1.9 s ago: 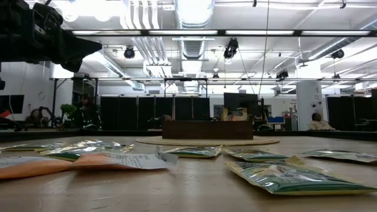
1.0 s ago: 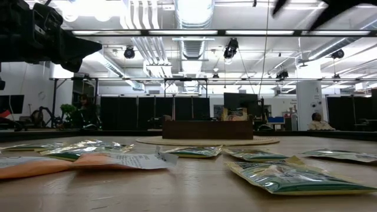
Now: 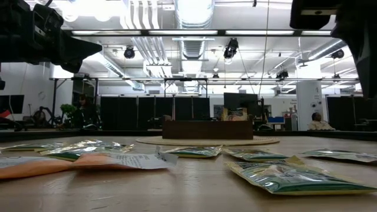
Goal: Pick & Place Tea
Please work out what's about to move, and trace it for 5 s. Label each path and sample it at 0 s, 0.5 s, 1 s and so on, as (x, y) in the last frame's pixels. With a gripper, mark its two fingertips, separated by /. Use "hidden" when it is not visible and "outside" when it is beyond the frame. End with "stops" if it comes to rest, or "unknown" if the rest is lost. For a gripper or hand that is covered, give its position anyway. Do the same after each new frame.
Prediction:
green and yellow tea packet: (340, 155) (340, 155) (340, 155) (339, 155) (336, 154) (327, 131) (318, 108) (308, 85) (274, 69) (247, 62) (227, 63)
robot's right gripper: (371, 97)/outside outside outside outside (366, 159)/outside (370, 169)/outside outside (334, 81)/(334, 81) (288, 58)/(288, 58) (258, 67)/(258, 67) (233, 58)/(233, 58)

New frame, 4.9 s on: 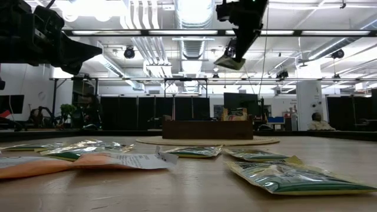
green and yellow tea packet: (230, 62) (214, 65) (213, 78) (204, 95) (206, 108) (210, 116) (209, 118) stops
robot's right gripper: (237, 60)/(237, 60) (221, 60)/(221, 60) (217, 69)/(217, 69) (209, 87)/(209, 87) (212, 95)/(212, 95) (212, 102)/(212, 102) (212, 105)/(212, 105) (212, 106)/(213, 105) (210, 100)/(210, 95) (214, 64)/(214, 61) (239, 68)/(229, 72)

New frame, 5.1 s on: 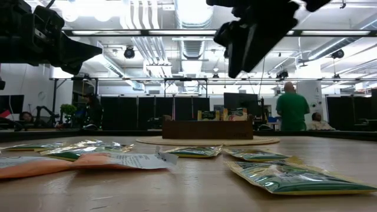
green and yellow tea packet: (255, 155) (255, 155) (250, 150) (244, 145) (211, 97) (206, 96) (207, 106) (210, 115) (210, 122) (209, 124) (209, 125)
robot's right gripper: (244, 70)/(231, 75) (255, 123)/(242, 124) (250, 157)/(239, 153) (236, 143)/(235, 143) (205, 88)/(205, 88) (203, 89)/(203, 89) (205, 96)/(205, 96) (207, 103)/(207, 103) (209, 107)/(209, 104) (207, 104)/(207, 98) (209, 68)/(208, 65)

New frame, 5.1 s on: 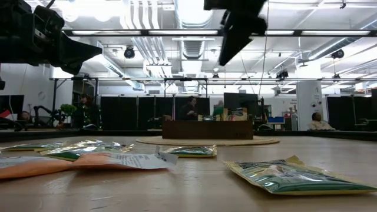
green and yellow tea packet: (295, 177) (295, 177) (295, 177) (295, 177) (295, 177) (295, 177) (282, 171) (267, 156) (236, 121) (208, 91) (208, 101)
robot's right gripper: (220, 65)/(220, 63) (248, 75)/(241, 78) (242, 72)/(230, 81) (236, 68)/(223, 81) (279, 126)/(256, 125) (264, 136)/(241, 134) (259, 162)/(240, 155) (250, 154)/(250, 154) (214, 76)/(214, 76) (208, 78)/(208, 78) (204, 85)/(204, 85)

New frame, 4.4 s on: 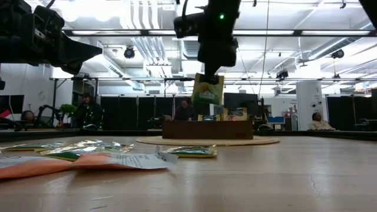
green and yellow tea packet: (208, 90) (208, 99) (209, 108) (209, 116) (208, 119) (208, 123) stops
robot's right gripper: (207, 77)/(207, 77) (205, 83)/(205, 83) (205, 98)/(205, 98) (206, 107)/(206, 107) (204, 107)/(204, 107) (204, 112)/(204, 107) (202, 97)/(203, 92) (203, 50)/(204, 49) (216, 54)/(216, 54) (241, 60)/(241, 60) (244, 55)/(244, 55)

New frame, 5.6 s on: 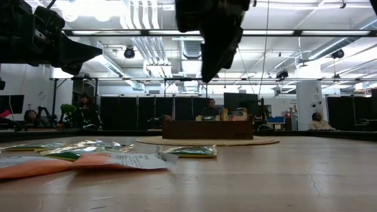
green and yellow tea packet: (190, 152) (190, 152) (190, 152) (190, 152) (192, 151) (194, 143) (194, 108) (201, 92) (206, 103) (208, 110) (209, 115)
robot's right gripper: (205, 75)/(205, 80) (185, 87)/(188, 94) (190, 125)/(190, 127) (193, 139)/(193, 138) (192, 151)/(191, 148) (192, 148)/(191, 148) (192, 96)/(192, 96) (201, 82)/(201, 82) (204, 92)/(204, 92) (206, 101)/(206, 101) (207, 102)/(207, 102)

